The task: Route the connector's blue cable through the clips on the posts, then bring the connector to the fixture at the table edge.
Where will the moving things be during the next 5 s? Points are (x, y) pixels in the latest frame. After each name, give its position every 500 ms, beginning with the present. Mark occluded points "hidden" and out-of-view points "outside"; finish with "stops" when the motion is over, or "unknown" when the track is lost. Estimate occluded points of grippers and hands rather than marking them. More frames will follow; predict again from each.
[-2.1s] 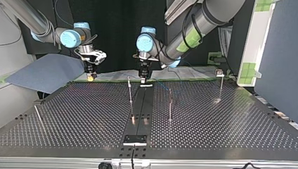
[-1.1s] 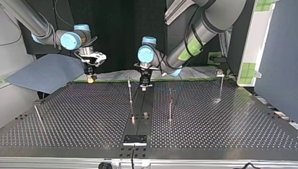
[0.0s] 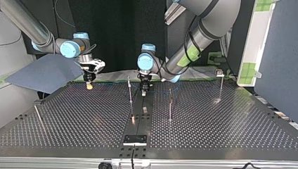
small grey connector: (91, 87) (92, 89) (93, 90) (95, 91) (97, 92) (98, 92) (99, 92) stops
robot's left gripper: (144, 95) (144, 96) (144, 96) (144, 97) (145, 97) (143, 96) (141, 91) (144, 86) (142, 84) (141, 79) (135, 74)
robot's right gripper: (92, 86) (93, 88) (93, 90) (93, 92) (98, 91) (99, 91) (100, 90) stops

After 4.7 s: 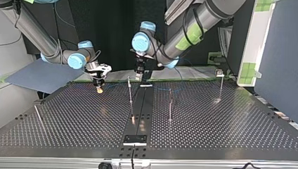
robot's left gripper: (138, 77) (134, 73) (134, 72) (135, 72) (136, 72) (137, 70) (135, 67) (142, 59) (144, 48) (150, 41) (158, 32)

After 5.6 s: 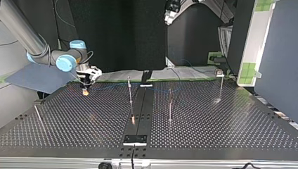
thin blue cable: (147, 86) (144, 86) (142, 85) (138, 84) (136, 84) stops
small grey connector: (87, 93) (78, 96) (67, 97) (49, 99) (39, 97) (37, 95) (35, 94) (33, 94) (36, 96) (39, 98) (39, 99)
robot's left gripper: (169, 21) (170, 20) (174, 20) (176, 18) (174, 16) (175, 14) (175, 12) (176, 10) stops
robot's right gripper: (87, 91) (78, 95) (68, 96) (50, 98) (36, 96) (38, 94) (38, 93) (35, 93) (35, 95) (40, 98) (39, 99)

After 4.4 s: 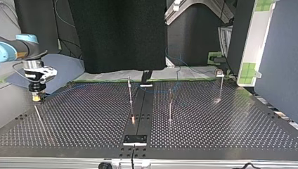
robot's left gripper: (176, 9) (176, 9) (177, 8) (176, 6) (176, 5) (176, 4) stops

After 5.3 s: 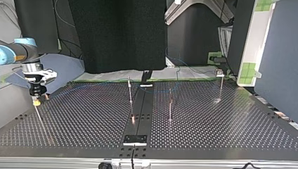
robot's left gripper: (177, 3) (178, 2) (178, 2) (178, 1) (179, 0) outside outside outside (177, 3) (173, 13) (179, 17)
robot's right gripper: (41, 101) (39, 101) (37, 101) (35, 100) (31, 99) (28, 95) (25, 94) (36, 87) (55, 80) (72, 77) (91, 72)

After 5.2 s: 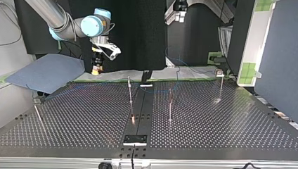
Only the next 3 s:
robot's left gripper: (179, 21) (180, 28) (182, 34) stops
robot's right gripper: (98, 71) (112, 67) (124, 61) stops

